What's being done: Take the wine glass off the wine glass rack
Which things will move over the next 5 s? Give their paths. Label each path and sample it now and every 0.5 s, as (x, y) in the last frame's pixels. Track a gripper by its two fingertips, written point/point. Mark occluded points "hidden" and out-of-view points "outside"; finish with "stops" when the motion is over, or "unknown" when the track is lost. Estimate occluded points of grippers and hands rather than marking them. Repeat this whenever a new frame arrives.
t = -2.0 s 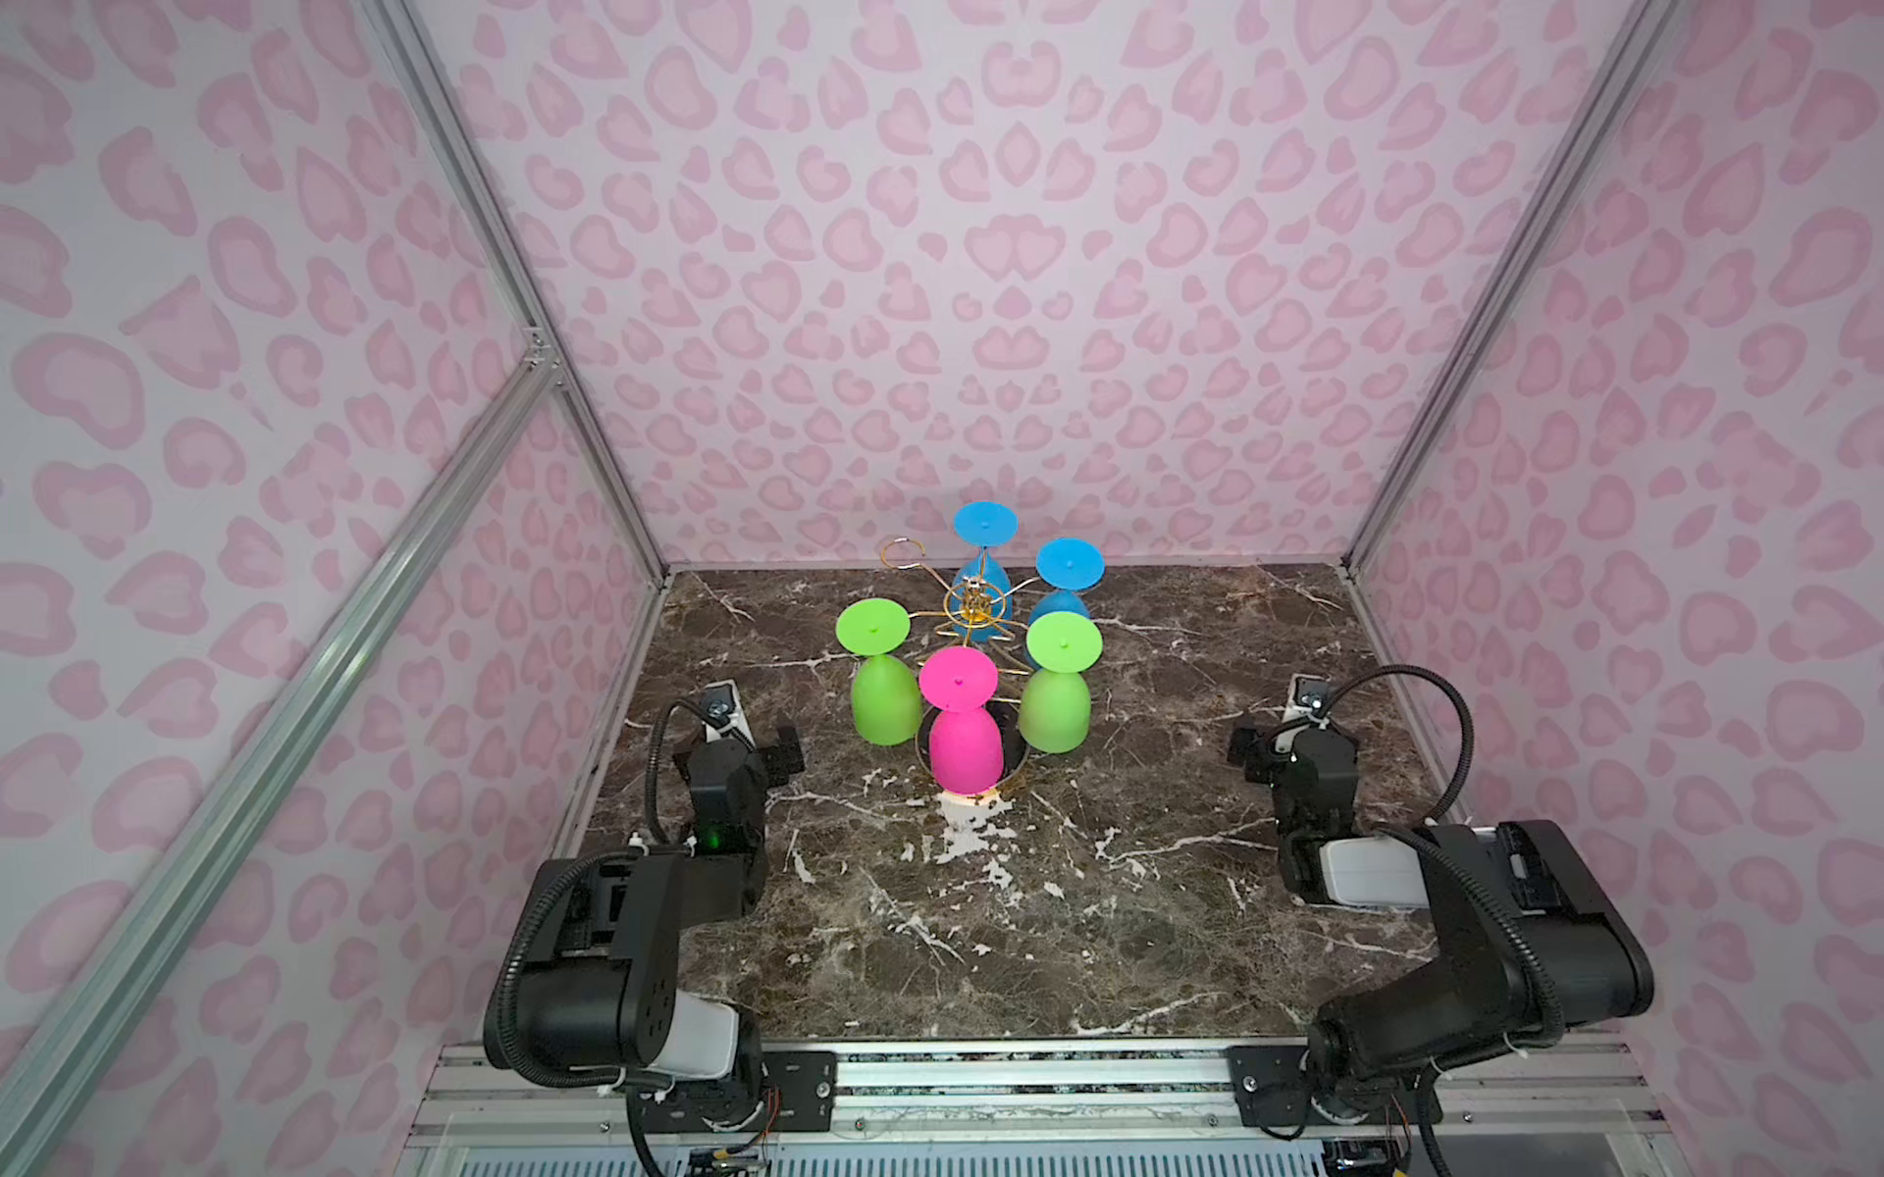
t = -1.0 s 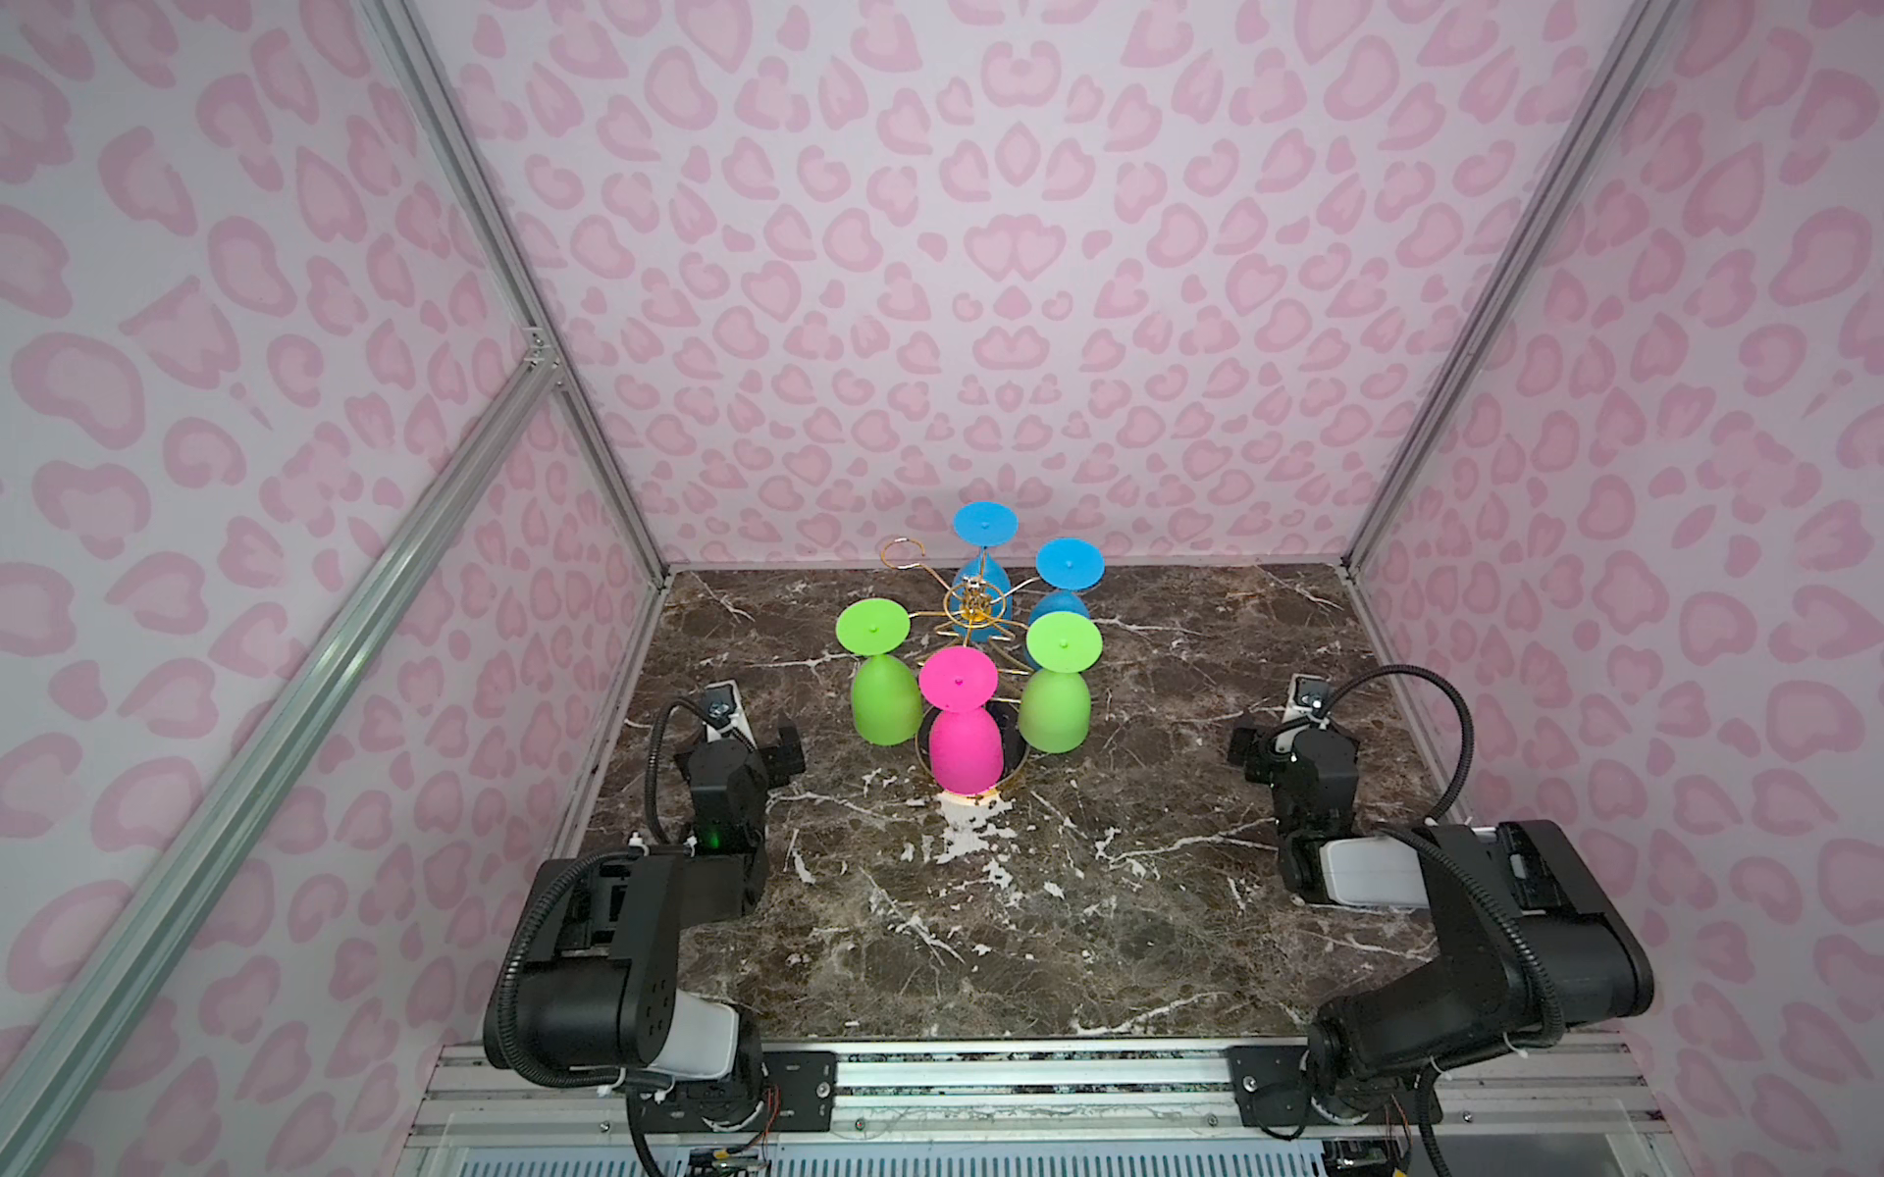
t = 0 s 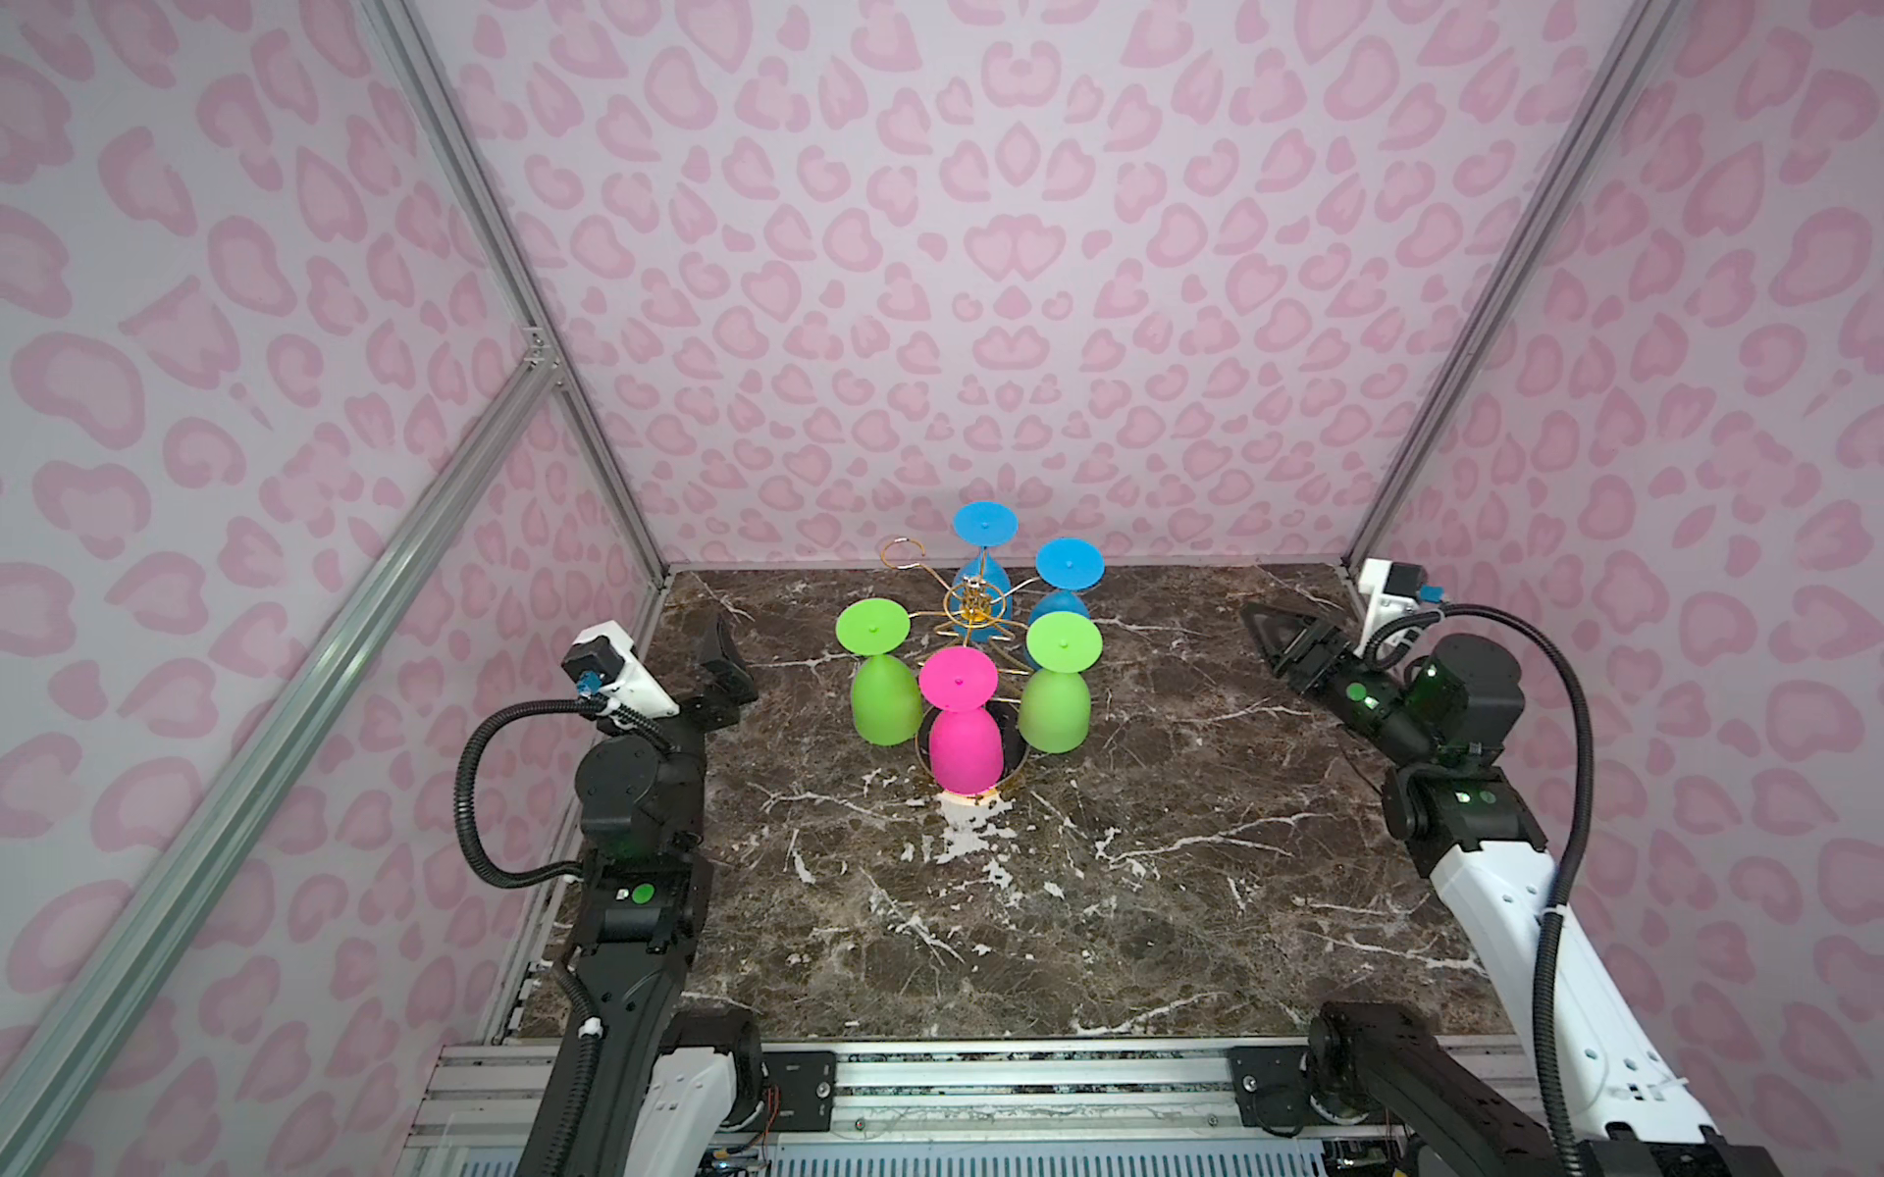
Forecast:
robot's right gripper: (1241, 607)/(1262, 621) (1130, 657)/(1143, 670) (1098, 640)/(1106, 653) (1078, 628)/(1081, 636) (1077, 626)/(1077, 629) (1082, 618)/(1083, 620) (1086, 611)/(1086, 613) (1073, 613)/(1073, 614) (1059, 606)/(1059, 607) stops

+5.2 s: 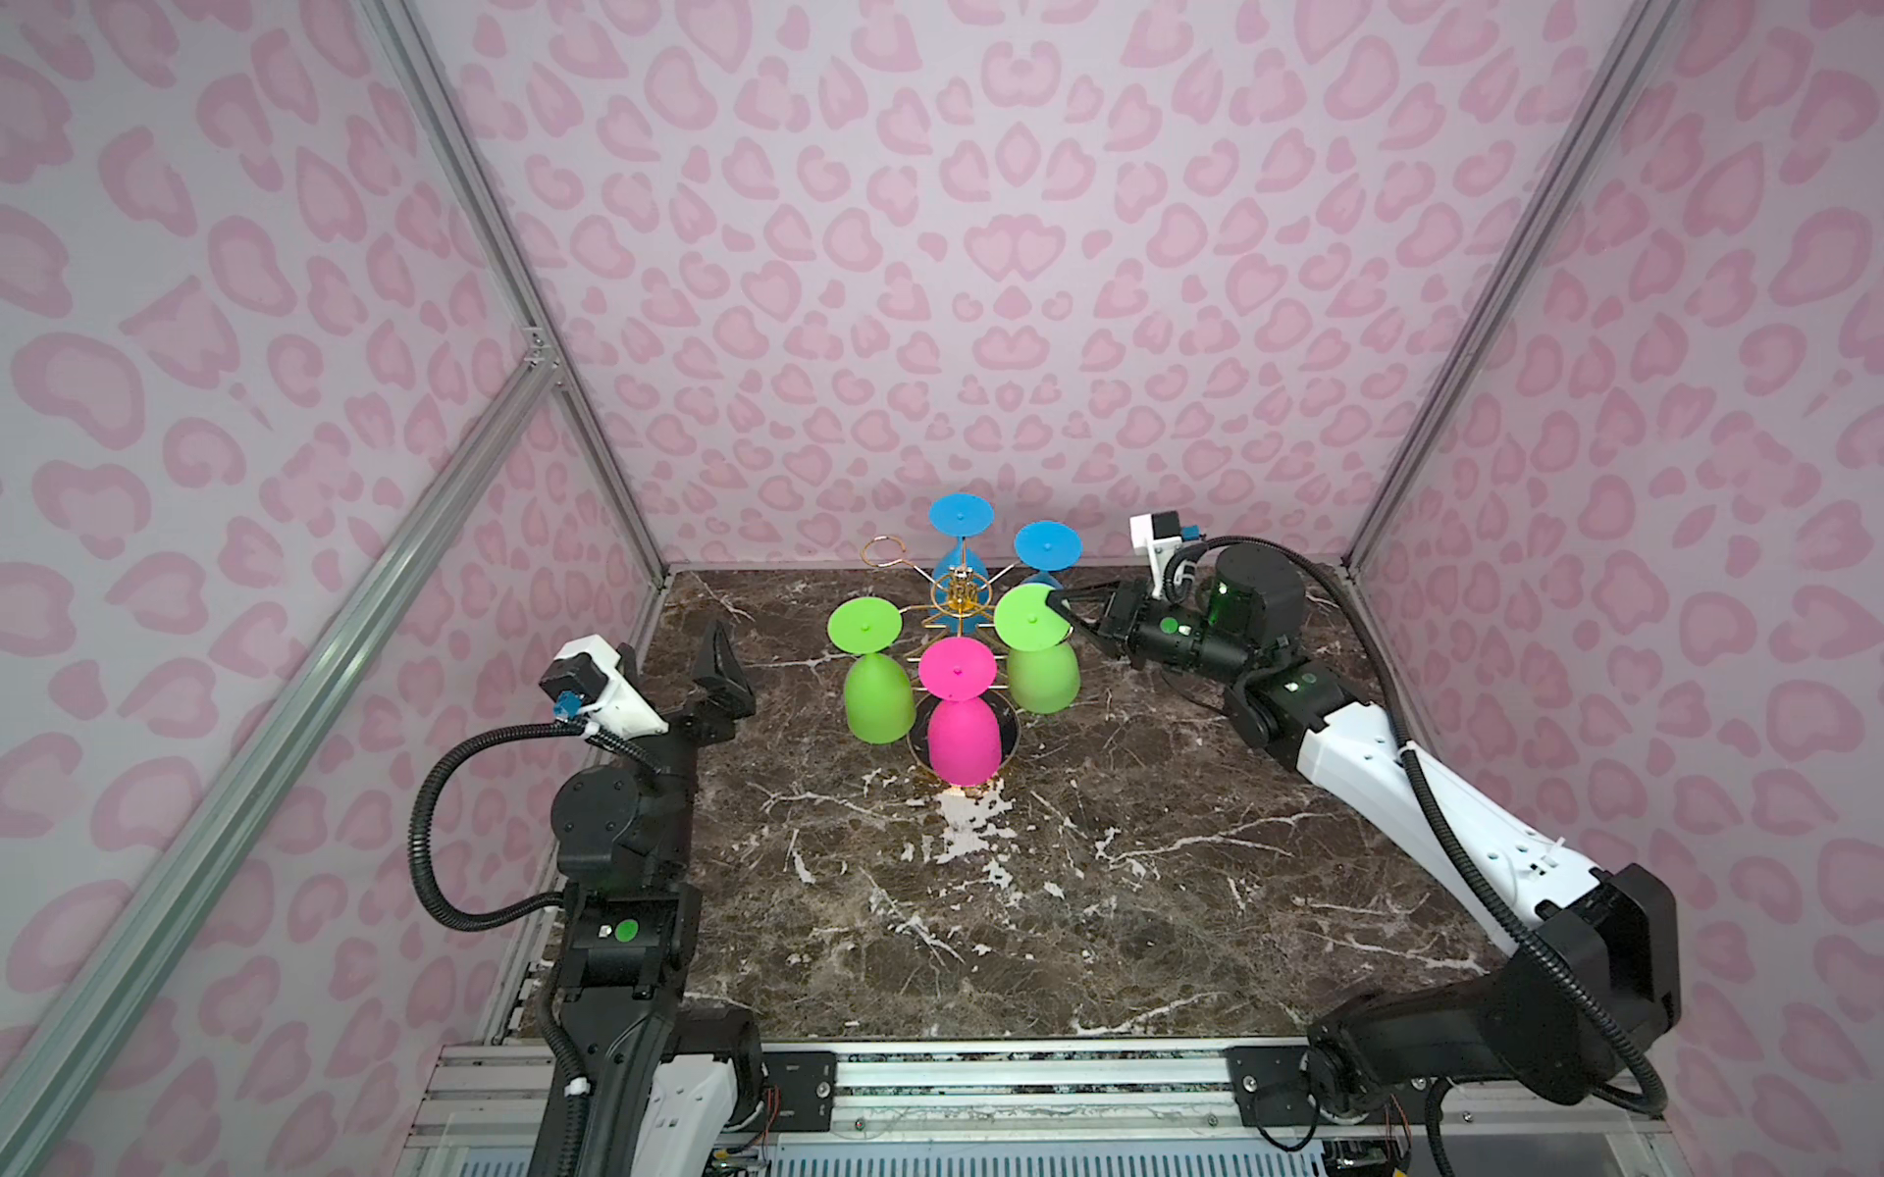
green wine glass: (1039, 653) (1041, 651) (1044, 648) (1043, 647) (1042, 647) (1041, 648) (1033, 651) (1032, 659) (1051, 684) (1128, 696) (1216, 625)
robot's left gripper: (628, 645)/(715, 621) (628, 646)/(715, 622) (626, 646)/(713, 622) (624, 647)/(711, 622) (623, 647)/(710, 622) (622, 648)/(709, 622) (620, 649)/(707, 623) (621, 650)/(708, 624) (621, 650)/(708, 624) (625, 651)/(709, 623) (704, 575)/(776, 573)
robot's right gripper: (1048, 598)/(1048, 599) (1045, 599)/(1046, 600) (1050, 597)/(1051, 599) (1048, 595)/(1050, 596) (1041, 595)/(1042, 596) (1037, 594)/(1038, 595) (1027, 597)/(1028, 598) (1032, 605)/(1034, 606) (1051, 634)/(1052, 635) (1149, 654)/(1150, 655) (1234, 578)/(1235, 579)

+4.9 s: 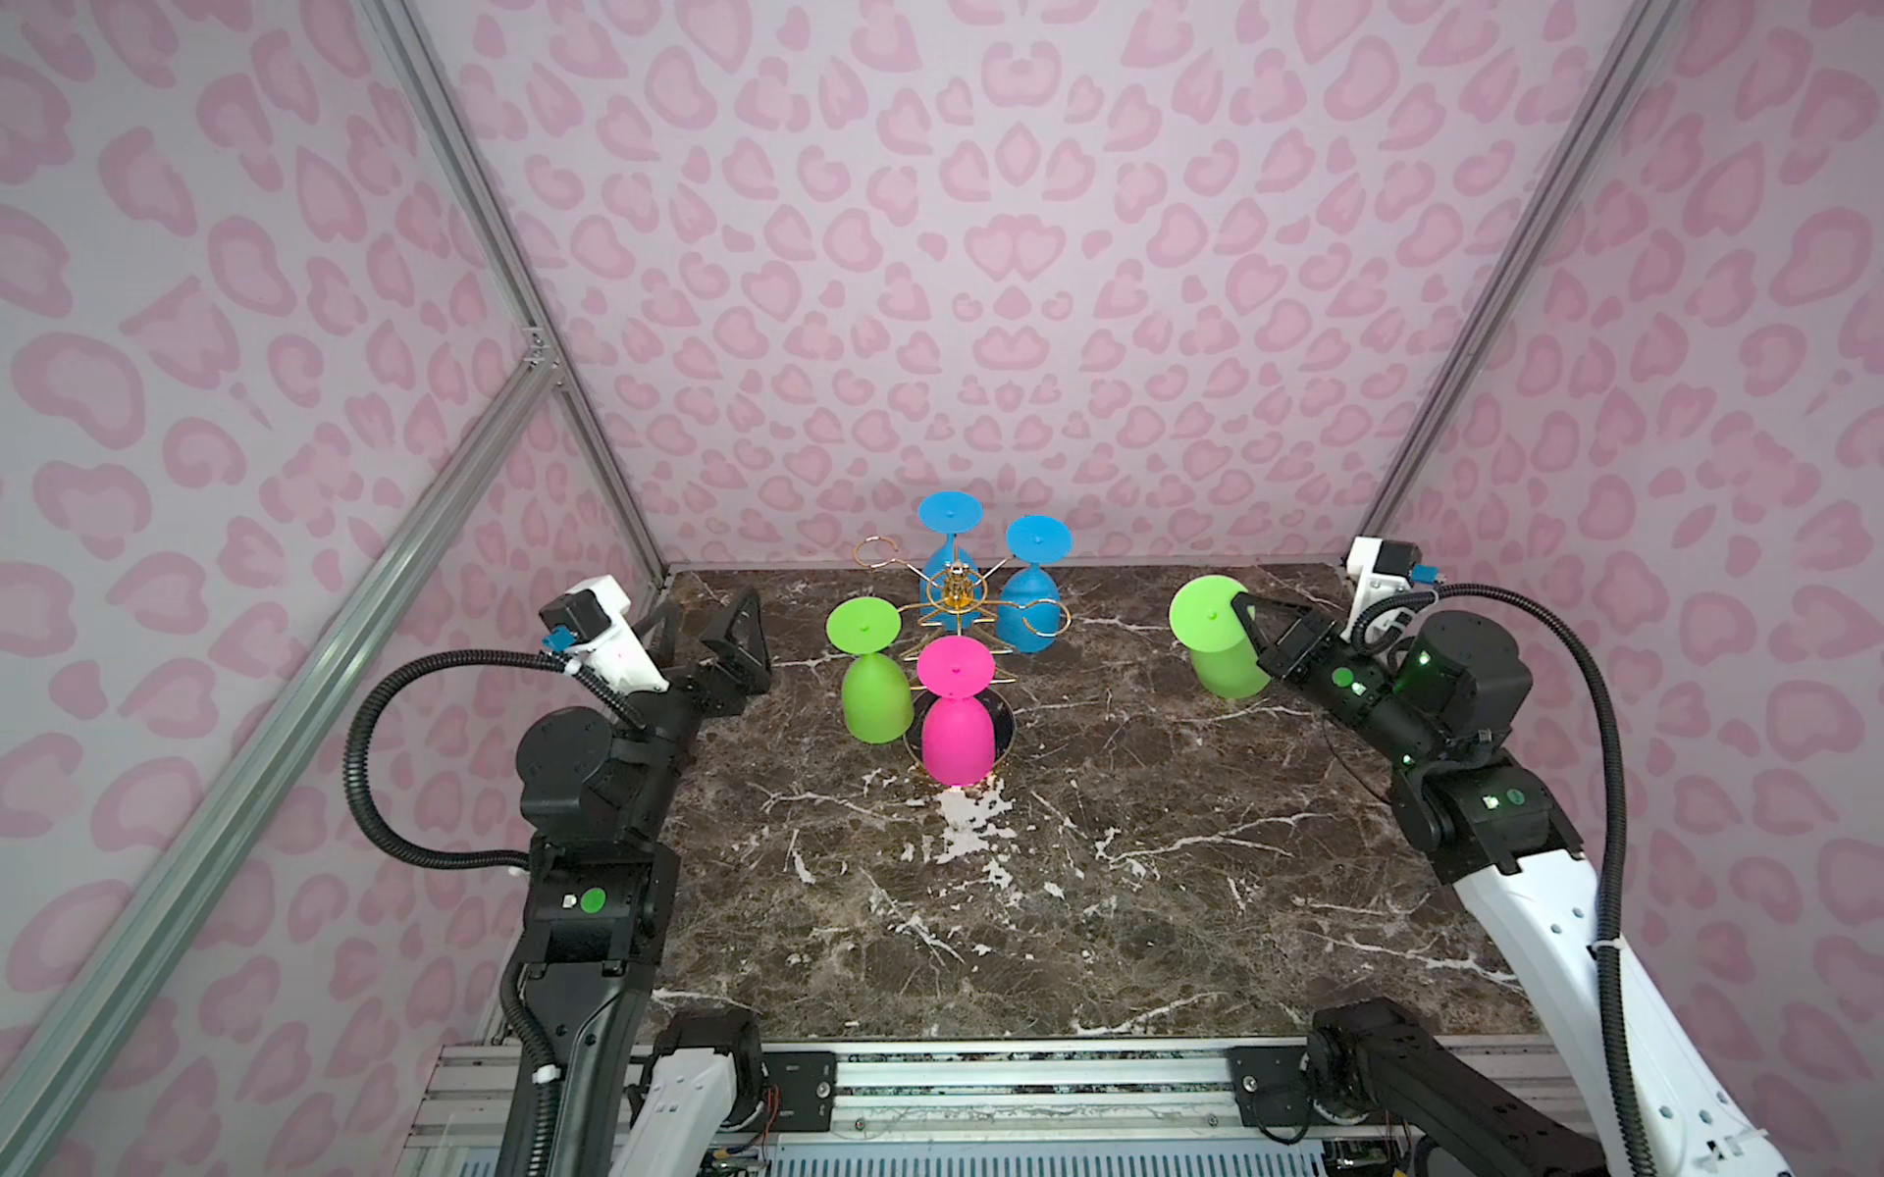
green wine glass: (1225, 641) (1181, 559) (1069, 541) (1012, 551) (980, 545) (971, 530) stops
robot's left gripper: (678, 601)/(755, 588) (866, 546)/(891, 571) (954, 568)/(959, 594) (969, 577)/(970, 602) (977, 582)/(978, 592) (982, 569)/(982, 571) (986, 544)/(986, 544) stops
robot's right gripper: (1235, 597)/(1236, 598) (1200, 533)/(1202, 533) (1083, 533)/(1084, 532) (1011, 547)/(1012, 546) (981, 538)/(983, 537) (985, 552)/(996, 539) (1079, 649)/(1137, 599) (1006, 626)/(1075, 561) (943, 580)/(1012, 513) (926, 562)/(995, 498) (927, 555)/(979, 506)

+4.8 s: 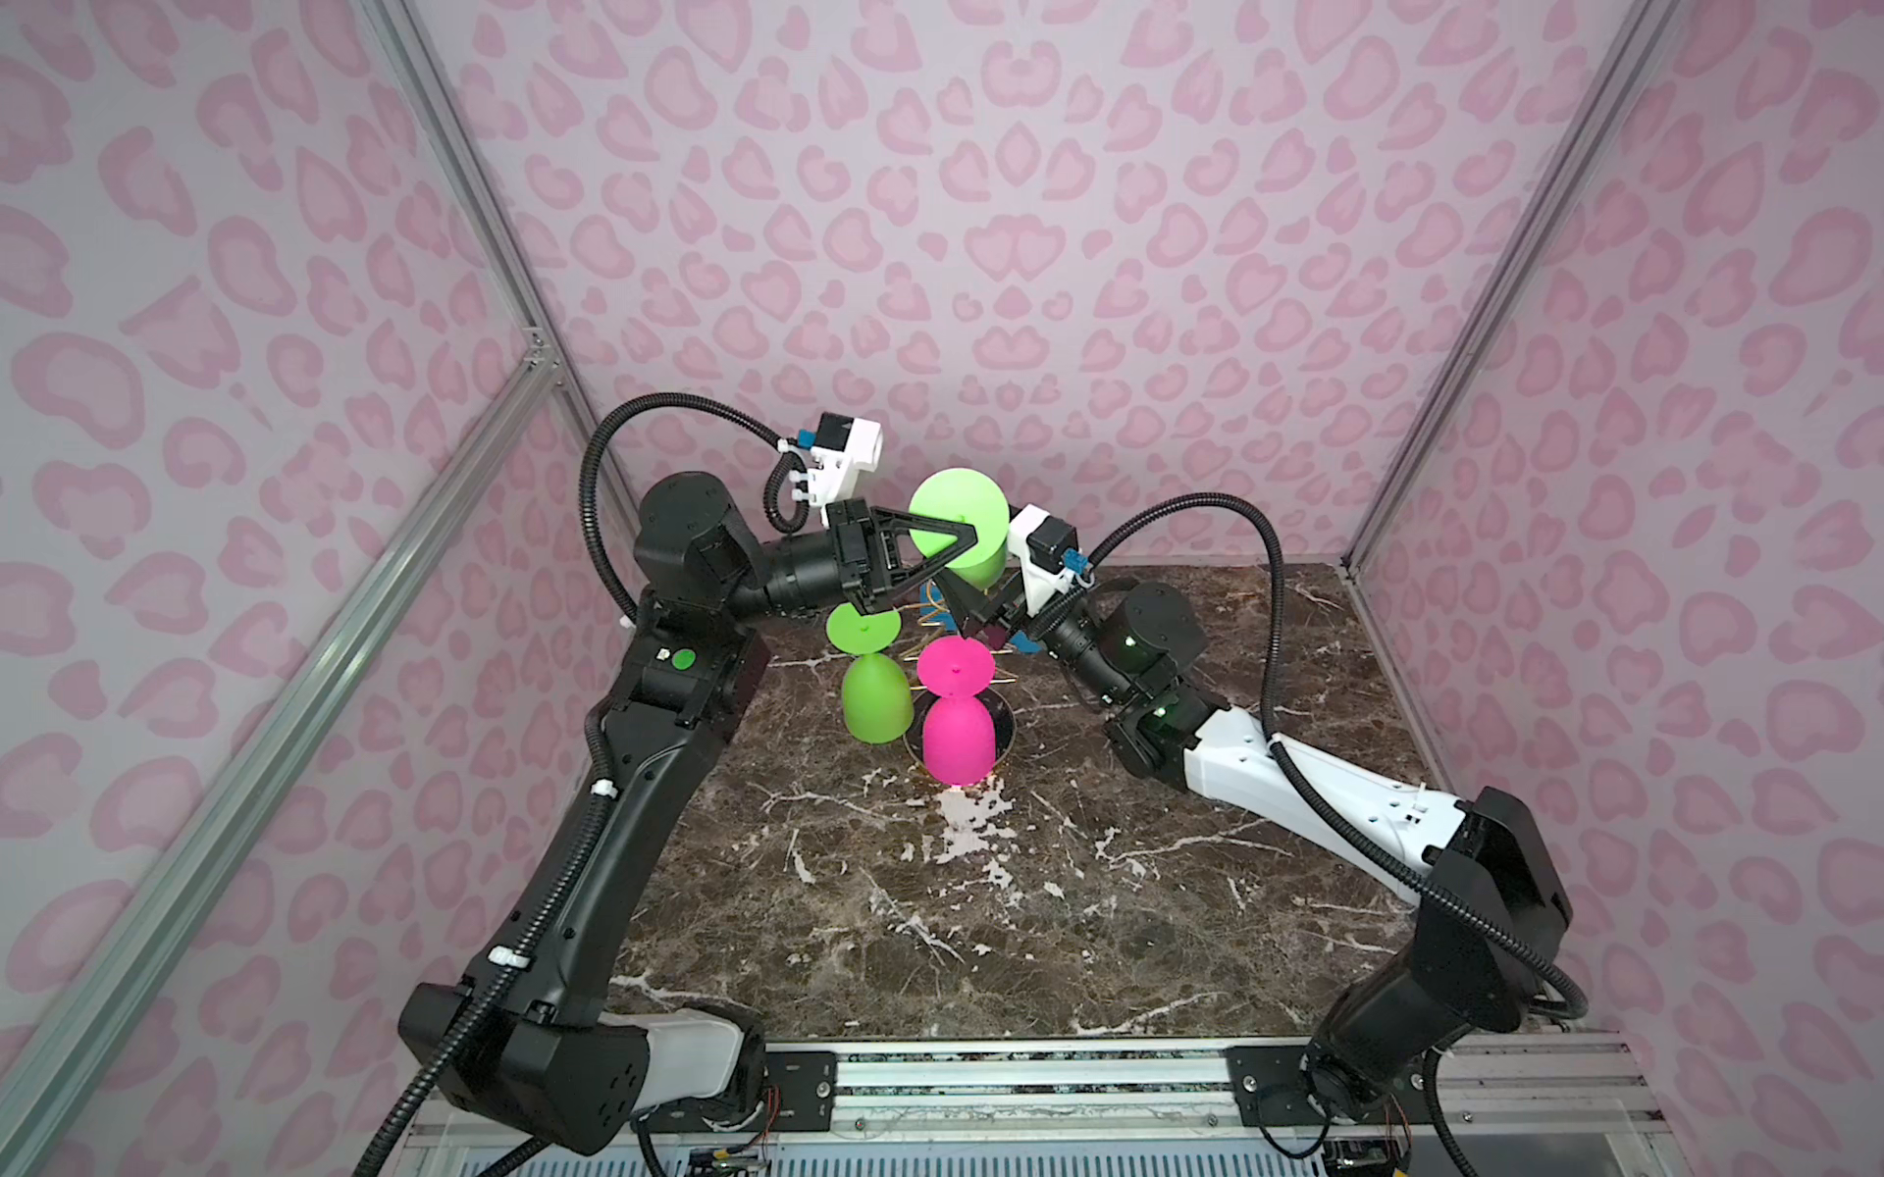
green wine glass: (963, 527) (963, 530) (1022, 524) (1032, 555) (1043, 587) (1054, 618) (1034, 628) stops
robot's left gripper: (975, 538)/(975, 537) (975, 535)/(975, 532) (970, 533)/(971, 515) (894, 508)/(937, 530) (905, 501)/(950, 565) (946, 536)/(974, 599) (956, 541)/(977, 590) (967, 552)/(978, 581) (965, 558)/(967, 564) (955, 551)/(958, 556) (935, 559)/(938, 564)
robot's right gripper: (927, 557)/(984, 504) (928, 555)/(978, 508) (985, 549)/(1040, 504) (1082, 592)/(1140, 548) (1059, 645)/(1111, 606) (1029, 646)/(1078, 609) (1011, 660)/(1055, 624) (998, 670)/(1041, 635) (990, 668)/(1032, 636) (1013, 669)/(1065, 623) (1153, 687)/(1199, 636)

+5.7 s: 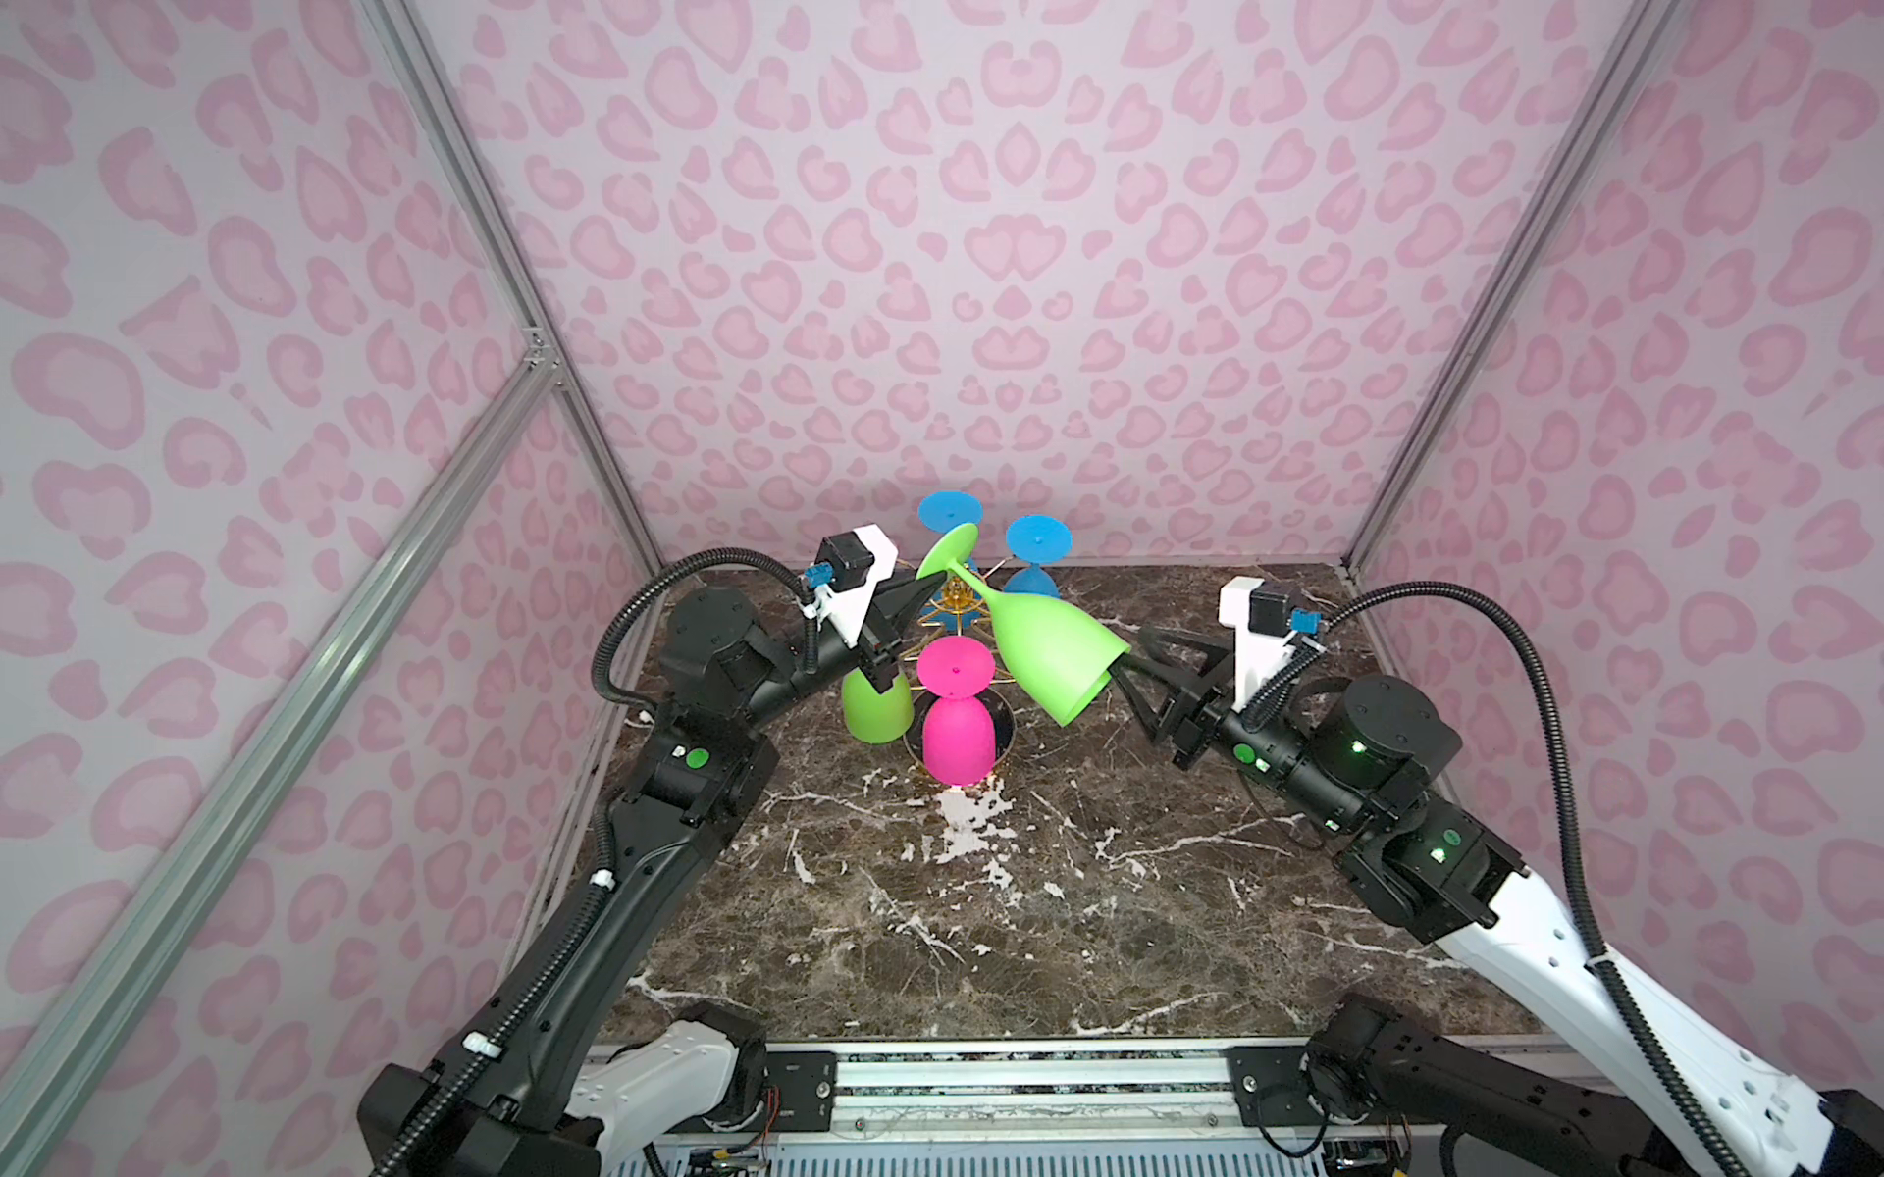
green wine glass: (1033, 633) (1035, 624) (1032, 605) (1090, 561) (1195, 500) (1181, 550) (1160, 588) (1164, 616) (1166, 633) stops
robot's left gripper: (941, 571)/(945, 575) (944, 566)/(948, 570) (937, 552)/(942, 556) (880, 527)/(919, 552) (719, 543)/(801, 554) (645, 577)/(740, 562) stops
robot's right gripper: (1107, 655)/(1137, 633) (1079, 629)/(1094, 617) (1069, 598)/(1072, 597) (1131, 522)/(1133, 521) (1232, 499)/(1235, 499) (1211, 548)/(1214, 547) (1189, 583)/(1191, 582) (1199, 615)/(1202, 614) (1195, 625)/(1198, 625) (1188, 625)/(1201, 621) (1190, 582)/(1216, 576)

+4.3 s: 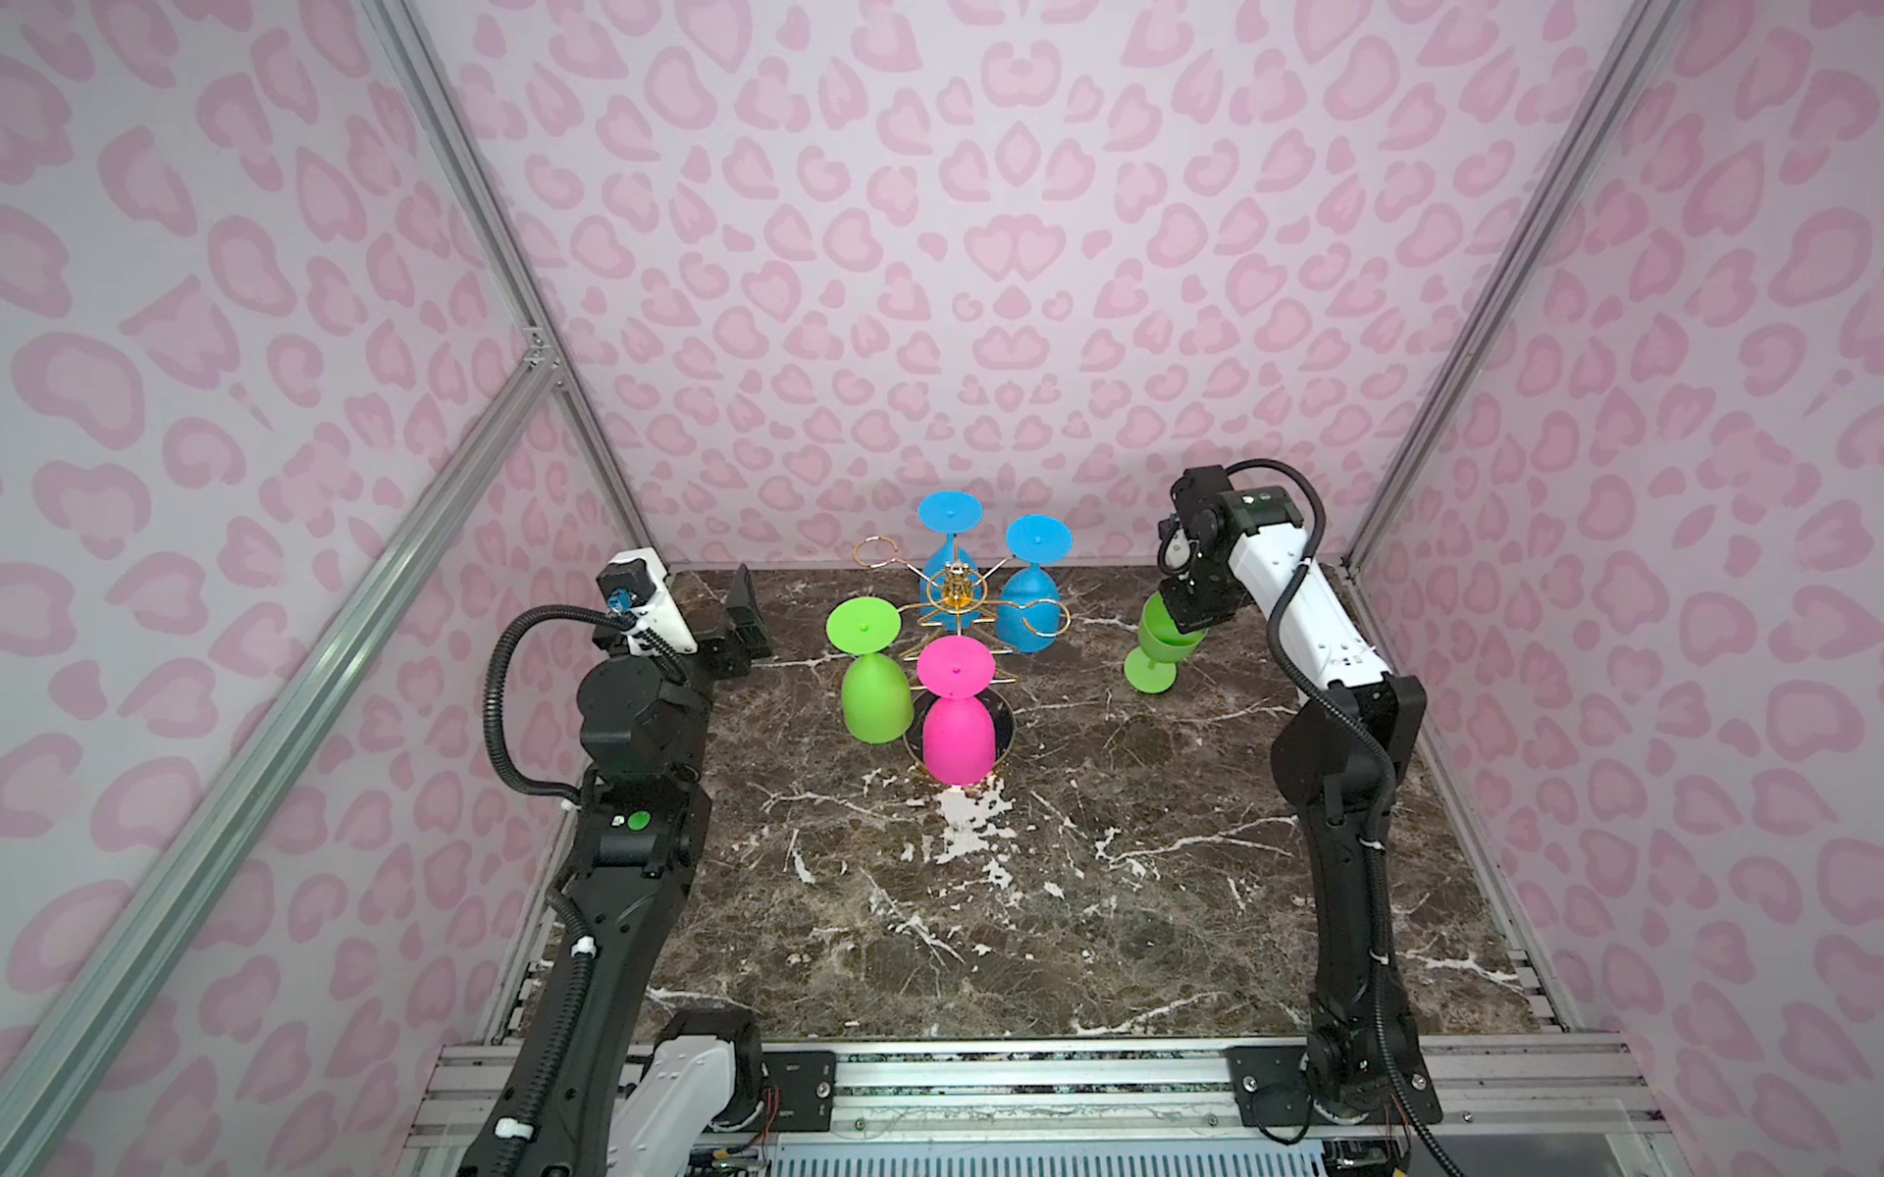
robot's right gripper: (1194, 626)/(1199, 624) (1187, 608)/(1208, 602) (1183, 554)/(1209, 551) (1141, 615)/(1166, 616) (1019, 665)/(1037, 669) (998, 657)/(1013, 665) (978, 660)/(987, 666) (978, 662)/(983, 665) (978, 657)/(980, 658) (980, 648)/(981, 650) (989, 634)/(989, 635)

